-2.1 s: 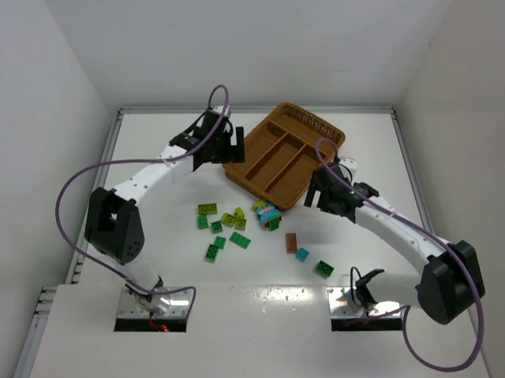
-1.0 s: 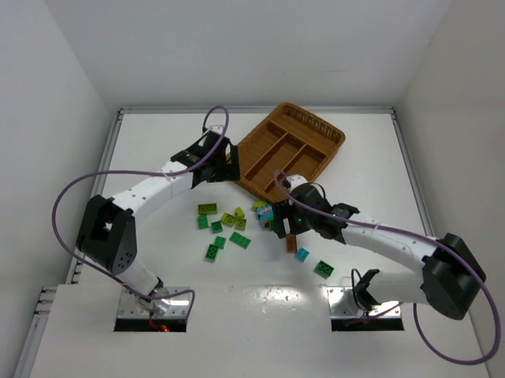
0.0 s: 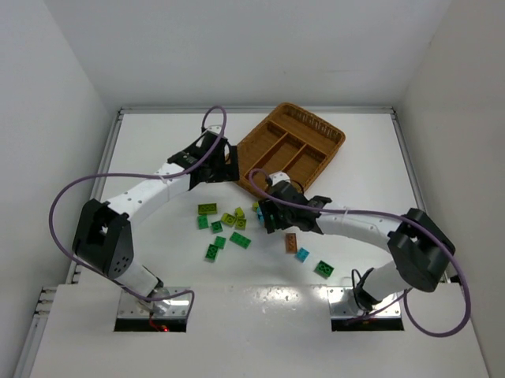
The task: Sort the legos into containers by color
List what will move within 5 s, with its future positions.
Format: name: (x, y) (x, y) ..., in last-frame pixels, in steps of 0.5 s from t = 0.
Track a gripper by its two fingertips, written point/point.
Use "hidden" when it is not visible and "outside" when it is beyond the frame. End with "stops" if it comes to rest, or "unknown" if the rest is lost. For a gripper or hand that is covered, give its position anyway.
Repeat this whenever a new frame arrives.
long green brick: hidden hidden hidden (275, 208) hidden hidden hidden (280, 162) stops
lime brick: (260, 206) (254, 204) (247, 206) (241, 204) (241, 204) (241, 204) (241, 204) (241, 205) (241, 205) hidden hidden
rounded blue patterned brick: (264, 210) (261, 209) (253, 208) (249, 208) (249, 208) (249, 208) (248, 208) (248, 209) hidden hidden hidden
long blue brick: (268, 216) (265, 214) (258, 211) (253, 213) (253, 213) (253, 213) (253, 214) (252, 214) (252, 214) (252, 214) (247, 212)
flat brown brick: hidden (269, 218) (262, 213) (256, 217) (256, 217) (256, 217) (256, 217) hidden hidden hidden hidden
robot's left gripper: (208, 176)/(235, 175) (208, 176)/(235, 175) (217, 179)/(241, 177) (230, 189)/(248, 187) (206, 182)/(230, 177) (201, 183)/(225, 179) (196, 182)/(221, 177) stops
robot's right gripper: (267, 224)/(286, 217) (269, 220)/(276, 217) (268, 211)/(276, 207) (274, 207)/(282, 204) (269, 179)/(278, 178) (263, 157)/(280, 156) (268, 182)/(284, 179) (253, 224)/(272, 212) (252, 222)/(268, 210) (248, 221)/(265, 208) (231, 227)/(245, 217)

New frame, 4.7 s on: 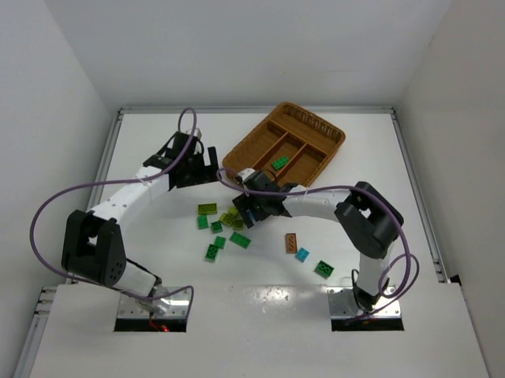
long blue brick: (251, 213) (245, 212) (240, 210) (238, 209) hidden hidden hidden hidden hidden hidden hidden
square lime brick: (238, 224) (231, 226) (227, 227) stops
robot's left gripper: (195, 182)/(220, 178) (192, 183)/(217, 178) (192, 183)/(217, 178) (191, 183)/(216, 178) (191, 180)/(217, 176) (195, 179)/(218, 173) (236, 180)/(246, 180) (253, 191)/(260, 191) (255, 191)/(260, 190) (258, 195)/(262, 194) (259, 182)/(262, 180)
robot's right gripper: (245, 221)/(262, 210) (234, 229)/(252, 216) (235, 218)/(255, 205) (234, 210)/(249, 201) (239, 215)/(255, 205) (250, 212)/(266, 202) (261, 212)/(277, 201) (262, 214)/(279, 203) (263, 214)/(280, 203) (264, 214)/(281, 203) (268, 210)/(285, 200)

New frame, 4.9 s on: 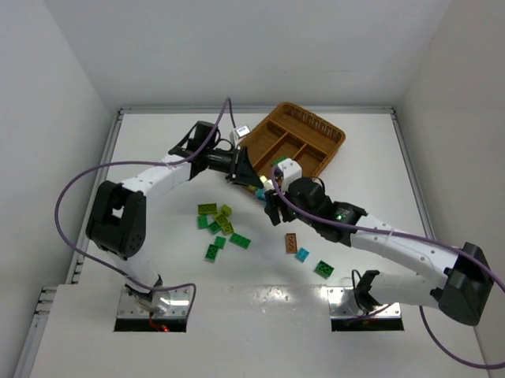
lime brick: (256, 183) (250, 164) (235, 156) (225, 158) (232, 160) (239, 161) (238, 163) (237, 159) (243, 146) (249, 143) (252, 152)
rounded blue patterned brick: (264, 191) (257, 170) (241, 161) (231, 163) (238, 167) (244, 168) (243, 169) (255, 168) (285, 171) hidden hidden
robot's left gripper: (259, 185)/(263, 184) (256, 168)/(260, 166) (236, 159)/(243, 158) (219, 159)/(227, 157) (235, 166)/(239, 165) (238, 162)/(239, 165) (238, 165)/(238, 167) (237, 163)/(238, 165) (243, 145)/(248, 145) (241, 149)/(248, 148) (240, 152)/(257, 150)
robot's right gripper: (266, 209)/(284, 199) (274, 212)/(292, 203) (271, 212)/(289, 205) (257, 234)/(277, 224) (252, 199)/(271, 189) (241, 187)/(254, 182) (239, 174)/(243, 173) (249, 171)/(254, 170) (286, 177)/(295, 178) (301, 177)/(310, 178) (296, 173)/(305, 174)

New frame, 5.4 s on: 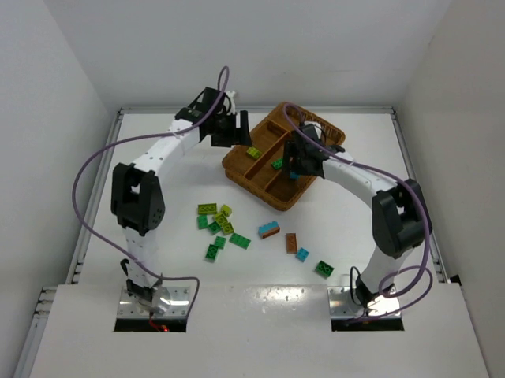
long blue brick: (268, 227) (268, 227) (268, 227) hidden hidden (272, 215) (272, 217) (272, 217) (271, 214) (269, 204) (266, 195)
robot's left gripper: (232, 146)/(252, 145) (209, 160)/(231, 159) (208, 161)/(230, 160) (209, 161)/(231, 160) (215, 162)/(237, 161) (248, 194)/(260, 193) (263, 212)/(273, 211) (271, 218)/(277, 217) (272, 216)/(275, 215) (269, 201)/(272, 200) (267, 191)/(270, 190)
robot's right gripper: (287, 169)/(309, 171) (274, 206)/(297, 201) (261, 239)/(283, 227) (261, 239)/(282, 227) (265, 236)/(280, 227) (269, 224)/(284, 214) (270, 226)/(285, 216) (270, 226)/(285, 216) (270, 225)/(285, 215) (267, 211)/(283, 202) (265, 201)/(282, 194)

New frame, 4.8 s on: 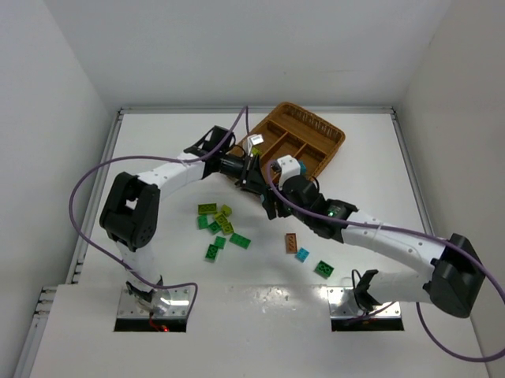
long blue brick: (267, 196) (265, 192) (263, 189) (259, 180) (258, 177) (258, 178) (259, 177) (259, 180) stops
robot's left gripper: (267, 194)/(270, 193) (266, 190)/(270, 189) (263, 186)/(267, 185) (254, 178)/(259, 177) (255, 178)/(260, 177) (255, 179)/(260, 178) (256, 176)/(260, 176) (256, 179)/(260, 178) (254, 180)/(258, 180) stops
robot's right gripper: (265, 203)/(282, 196) (264, 200)/(282, 193) (261, 196)/(278, 190) (259, 206)/(281, 196) (251, 201)/(274, 191) (251, 190)/(269, 183) (256, 186)/(262, 184) (258, 191)/(281, 182) (253, 191)/(274, 180) (249, 190)/(266, 179) (251, 188)/(267, 180)

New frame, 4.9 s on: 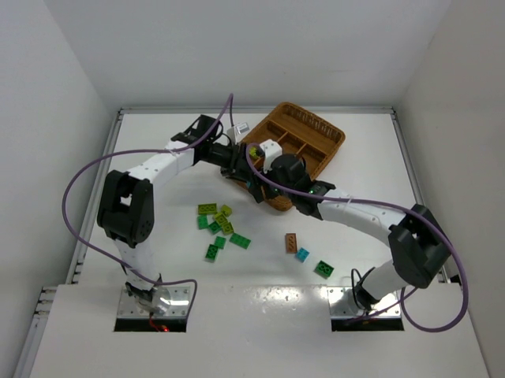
long blue brick: (256, 181) (258, 183) (261, 181) (260, 182) (260, 181) (257, 174) (254, 169) stops
flat brown brick: hidden hidden hidden hidden hidden hidden (256, 173) hidden hidden hidden (272, 186)
robot's left gripper: (253, 181)/(257, 181) (254, 183)/(259, 181) (257, 180)/(261, 178) (256, 182)/(261, 180) (257, 183)/(262, 181) (260, 183)/(264, 181) (252, 170)/(257, 168) stops
robot's right gripper: (251, 188)/(266, 179) (254, 189)/(270, 181) (257, 186)/(274, 179) (254, 190)/(270, 183) (258, 190)/(274, 184) (258, 192)/(275, 184) (260, 205)/(281, 194) (247, 189)/(269, 178) (251, 179)/(270, 171) (253, 178)/(265, 172) (260, 181)/(280, 173)

